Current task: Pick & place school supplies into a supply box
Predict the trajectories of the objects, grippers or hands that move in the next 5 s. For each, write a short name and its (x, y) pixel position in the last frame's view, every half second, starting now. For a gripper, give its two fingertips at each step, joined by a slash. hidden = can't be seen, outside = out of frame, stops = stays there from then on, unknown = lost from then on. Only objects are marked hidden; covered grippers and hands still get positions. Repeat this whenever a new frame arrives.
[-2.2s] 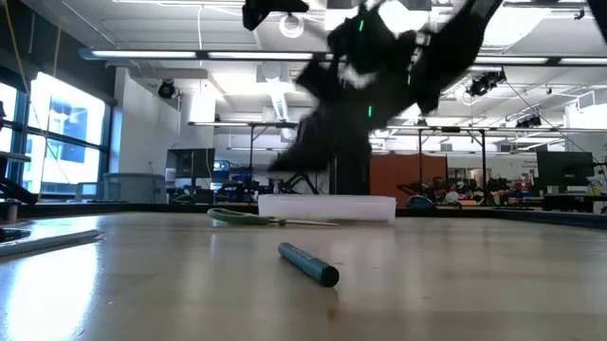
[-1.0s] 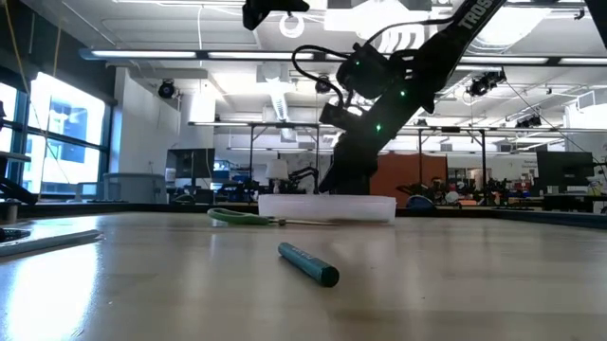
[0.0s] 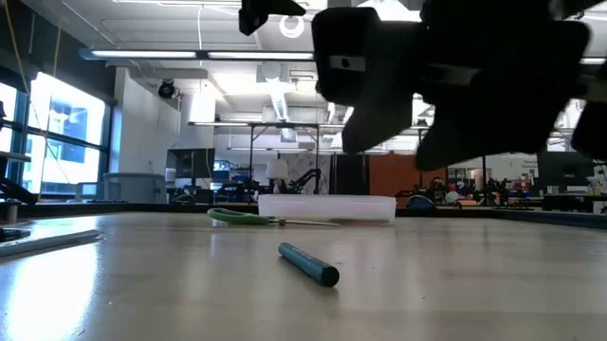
dark green marker: (308, 264) (308, 264) (317, 263) (338, 259) (348, 252) (348, 252) (348, 252) (348, 252) (348, 252) (358, 250) (350, 249)
robot's right gripper: (410, 156)/(357, 142) (316, 110)/(288, 106) (307, 242)/(278, 232) (348, 281)/(320, 276) (327, 244)/(302, 242) (389, 176)/(365, 172) (361, 154)/(359, 156) (315, 177)/(321, 178) (330, 235)/(336, 233) (356, 269)/(360, 264) (354, 305)/(355, 302)

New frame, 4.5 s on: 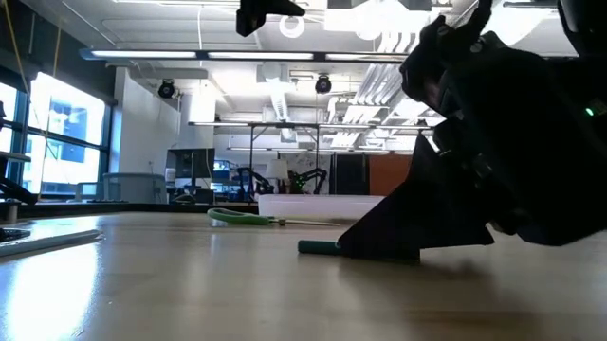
dark green marker: (358, 250) (350, 249) (362, 167) (357, 155) (346, 187) (351, 220) stops
robot's left gripper: (303, 14)/outside (303, 15)/outside (303, 15)/outside (302, 16)/outside (295, 37)/(302, 9) (273, 52)/(284, 20) (242, 86)/(263, 52) (145, 161)/(179, 140) (83, 199)/(107, 198) (82, 223)/(90, 224) (77, 223)/(83, 224)
robot's right gripper: (356, 269)/(360, 264) (354, 305)/(355, 302) (323, 190)/(323, 189) (345, 155)/(345, 154) (332, 165)/(332, 164) (332, 166)/(334, 165) (318, 148)/(319, 149) (319, 148)/(320, 149) (324, 156)/(324, 157) (318, 141)/(318, 142) (321, 147)/(321, 148)

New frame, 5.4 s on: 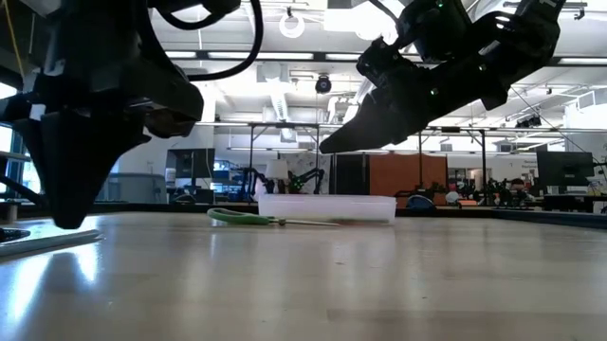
grey pencil with eraser: (43, 243) (43, 243) (46, 240) (53, 240) (147, 234) (238, 228) (230, 229) (231, 229) (232, 230) (241, 224) (278, 190)
robot's left gripper: (63, 223)/(69, 224) (70, 222)/(90, 225) (64, 227)/(85, 231) (74, 242)/(91, 246) (183, 237)/(184, 237) (312, 210)/(315, 208) (313, 194)/(315, 193) (228, 131)/(231, 130) (244, 65)/(247, 63) stops
robot's right gripper: (321, 147)/(321, 148) (322, 151)/(322, 152) (329, 162)/(328, 163) (329, 163)/(329, 164) (328, 161)/(328, 162) (346, 184)/(345, 184) (347, 170)/(342, 168) (328, 124)/(322, 123) (247, 178)/(243, 176) (237, 235)/(231, 232) (258, 283)/(257, 282)

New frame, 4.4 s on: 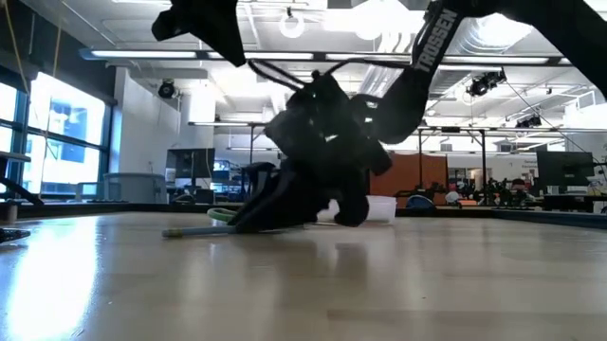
grey pencil with eraser: (233, 230) (271, 197) (308, 164) (337, 154) (340, 175) (328, 184) hidden hidden hidden hidden hidden
robot's left gripper: (241, 64)/(244, 62) (241, 64)/(244, 62) (243, 63)/(245, 62) (265, 49)/(267, 47) (287, 28)/(288, 26) (276, 36)/(277, 34) (230, 50)/(232, 47) (61, 159)/(64, 158) outside outside outside
robot's right gripper: (238, 227)/(232, 224) (259, 279)/(257, 278) (266, 208)/(266, 208) (347, 139)/(347, 139) (325, 183)/(325, 183) (319, 191)/(320, 190) (318, 193)/(320, 192) (305, 189)/(306, 187) (302, 184)/(302, 182) (305, 183)/(305, 182) (309, 187)/(308, 186)

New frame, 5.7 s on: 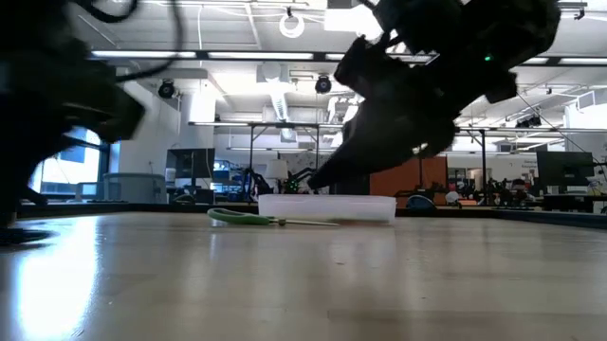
black pen: (14, 237) (224, 155) (314, 144) hidden hidden hidden hidden hidden hidden hidden hidden
green-handled scissors: (268, 219) (268, 219) (268, 219) (268, 219) (268, 219) (268, 219) (268, 219) (268, 219) (270, 219) (282, 209) (327, 167)
robot's left gripper: (30, 246)/(33, 246) (283, 144)/(287, 143) (334, 128)/(336, 127) (331, 170)/(336, 172) (307, 144)/(313, 145) (239, 167)/(239, 168) (228, 207)/(226, 210) (237, 221)/(236, 223) (236, 235)/(236, 235) (243, 224)/(243, 223) (315, 159)/(316, 158)
robot's right gripper: (311, 183)/(310, 183) (374, 124)/(369, 125) (416, 127)/(410, 127) (419, 132)/(412, 131) (419, 135)/(413, 134) (420, 136)/(415, 135) (420, 136)/(414, 135) (419, 135)/(414, 135) (420, 134)/(414, 134) (420, 134)/(414, 134) (434, 128)/(425, 129)

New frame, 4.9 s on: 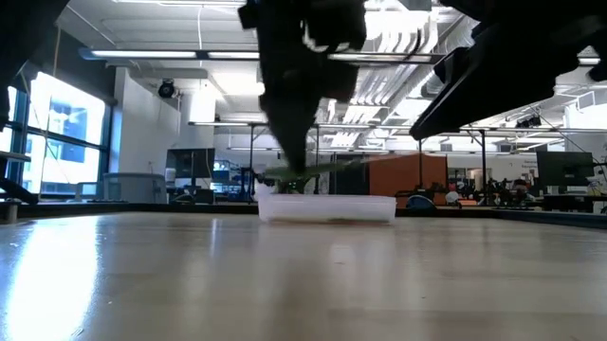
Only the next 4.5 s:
green-handled scissors: (324, 168) (338, 164) (334, 192) (332, 205) (332, 206) (330, 207) (324, 214) stops
robot's left gripper: (300, 172)/(300, 171) (330, 166)/(332, 165) (309, 197)/(315, 197) (300, 186)/(307, 187) (354, 184)/(360, 185) (359, 197)/(365, 200) (350, 199)/(351, 200) (334, 150)/(336, 151) (298, 158)/(301, 158) (273, 177)/(276, 177)
robot's right gripper: (425, 132)/(418, 133) (456, 114)/(445, 117) (466, 119)/(454, 121) (455, 141)/(450, 135) (443, 151)/(442, 145) (442, 151)/(441, 146) (446, 156)/(444, 151) (442, 140)/(443, 133) (442, 158)/(444, 153) (420, 153)/(420, 152)

